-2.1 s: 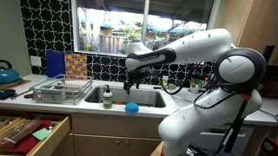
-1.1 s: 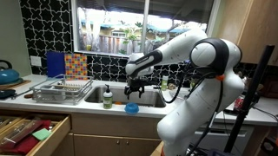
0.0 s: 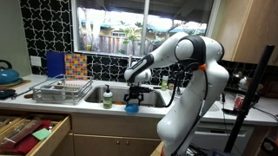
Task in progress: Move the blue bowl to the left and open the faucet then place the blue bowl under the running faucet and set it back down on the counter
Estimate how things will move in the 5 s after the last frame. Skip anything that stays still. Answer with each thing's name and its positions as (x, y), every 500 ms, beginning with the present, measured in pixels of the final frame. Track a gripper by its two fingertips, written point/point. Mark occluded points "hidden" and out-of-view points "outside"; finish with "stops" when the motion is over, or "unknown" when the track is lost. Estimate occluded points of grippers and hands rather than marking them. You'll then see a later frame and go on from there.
gripper: (139, 105)/(128, 106) (137, 105)/(127, 106) (136, 105)/(125, 106) (135, 105)/(125, 106) (134, 106)/(123, 107) (135, 105)/(125, 106) (135, 102)/(125, 103) (136, 98)/(125, 99) (137, 95)/(127, 95) (146, 89)/(137, 88) (145, 85)/(137, 85)

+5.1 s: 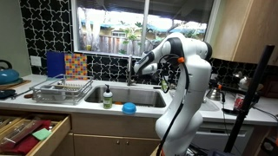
gripper: (146, 84)/(137, 84) (150, 79)/(143, 81) (149, 77)/(142, 79) (146, 75)/(139, 76) (144, 76)/(136, 77) (144, 76)/(137, 77) (145, 76)/(138, 76) (145, 76)/(138, 76) (145, 78)/(137, 78) (152, 81)/(144, 82) (153, 83)/(145, 85)

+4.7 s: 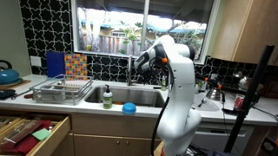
gripper: (153, 83)/(145, 85) (153, 83)/(145, 85) (151, 85)/(143, 88) (148, 88)/(143, 92) (146, 90)/(142, 95) (143, 91)/(140, 97) (137, 98)/(137, 105) (136, 101)/(136, 108) (134, 101)/(134, 108) (130, 101)/(130, 109) (129, 104)/(129, 112)

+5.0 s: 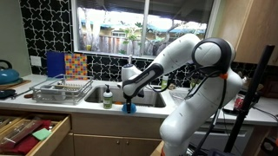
gripper: (129, 104)/(129, 112) (128, 104)/(128, 113) (129, 104)/(127, 113) (129, 103)/(127, 113) (127, 101)/(125, 111) (129, 102)/(126, 113) (129, 104)/(127, 114) (130, 103)/(128, 111) (130, 101)/(129, 108) (129, 100)/(128, 106) (130, 93)/(129, 99)

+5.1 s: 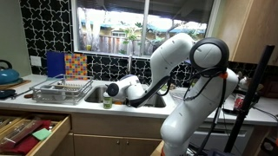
gripper: (130, 93)/(129, 99) (131, 89)/(131, 95) (133, 84)/(132, 89) (129, 83)/(128, 88) (127, 83)/(126, 88) (126, 83)/(125, 88) (127, 83)/(126, 87) (127, 83)/(126, 88) (126, 85)/(125, 90) (129, 91)/(128, 96) (131, 92)/(130, 97)

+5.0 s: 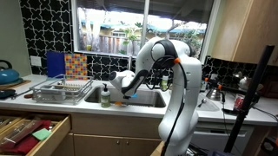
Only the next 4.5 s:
blue bowl: (132, 93) (134, 92) (135, 94) (133, 95) hidden hidden hidden hidden hidden (126, 107)
gripper: (131, 92)/(130, 97) (134, 91)/(132, 96) (134, 93)/(133, 97) (132, 94)/(131, 99) (128, 95)/(128, 101) (124, 100)/(125, 107) (123, 101)/(124, 107) (123, 101)/(124, 107) (124, 101)/(125, 107) (125, 101)/(126, 110)

